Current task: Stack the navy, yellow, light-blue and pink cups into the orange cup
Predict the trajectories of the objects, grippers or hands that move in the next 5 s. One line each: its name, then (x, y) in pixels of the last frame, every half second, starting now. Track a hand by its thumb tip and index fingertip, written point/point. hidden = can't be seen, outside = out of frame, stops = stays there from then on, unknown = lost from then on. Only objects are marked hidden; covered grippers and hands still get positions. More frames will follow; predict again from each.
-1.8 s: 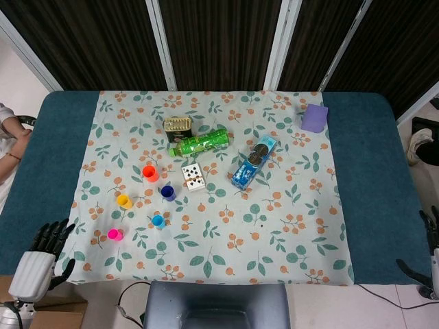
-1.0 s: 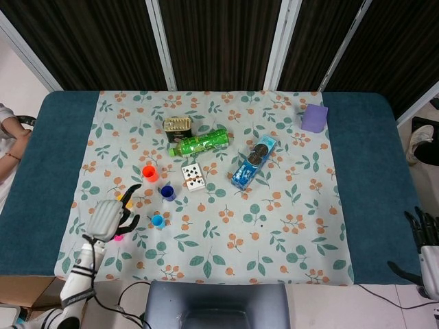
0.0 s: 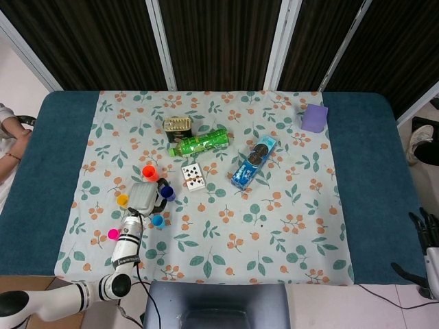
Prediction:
navy cup: (168, 193) (153, 174) (146, 167) (148, 173) stops
yellow cup: (124, 202) (124, 202) (124, 202) (124, 202) (124, 202) (124, 201) (122, 199) (141, 171) (148, 167) (148, 168) (149, 171)
left robot hand: (165, 199)/(167, 185) (151, 181)/(151, 166) (144, 174)/(144, 159) (147, 185)/(148, 164) (134, 204)/(137, 180) (126, 206)/(129, 189) (122, 205)/(124, 191) (142, 178)/(143, 163) (149, 173)/(150, 158) (148, 175)/(150, 153) (165, 217)/(171, 184)

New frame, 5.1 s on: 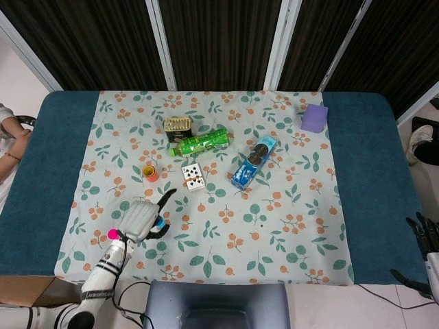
light-blue cup: (158, 221) (158, 221) (158, 221) (157, 220) (152, 176) (148, 169) stops
left robot hand: (168, 225)/(176, 190) (159, 237)/(167, 205) (157, 229)/(163, 208) (155, 227)/(159, 213) (151, 182)/(153, 169) (147, 175)/(149, 162) (147, 176)/(148, 162) (153, 190)/(155, 157) (126, 236)/(130, 202) (118, 245)/(122, 224) (115, 241)/(117, 227)
right robot hand: (391, 270)/(407, 219) (391, 273)/(406, 221) (390, 273)/(405, 221) (391, 272)/(406, 221) (394, 271)/(411, 219) (396, 270)/(415, 218) (397, 269)/(416, 218) (394, 271)/(412, 219) (389, 273)/(403, 221) stops

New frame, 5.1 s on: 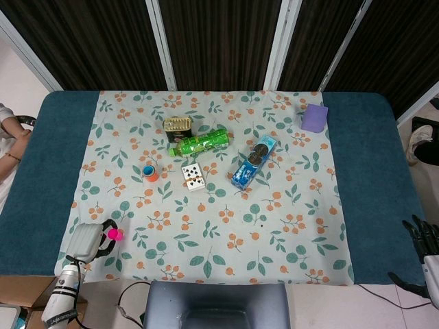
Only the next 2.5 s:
pink cup: (115, 234) (116, 212) (129, 176) (141, 167) (144, 171) (149, 171)
left robot hand: (114, 241)/(116, 228) (115, 219)/(117, 206) (129, 182)/(128, 169) (141, 171)/(141, 160) (144, 176)/(144, 164) (148, 185)/(145, 151)
right robot hand: (388, 273)/(403, 221) (388, 273)/(403, 221) (394, 270)/(411, 218) (396, 269)/(414, 218) stops

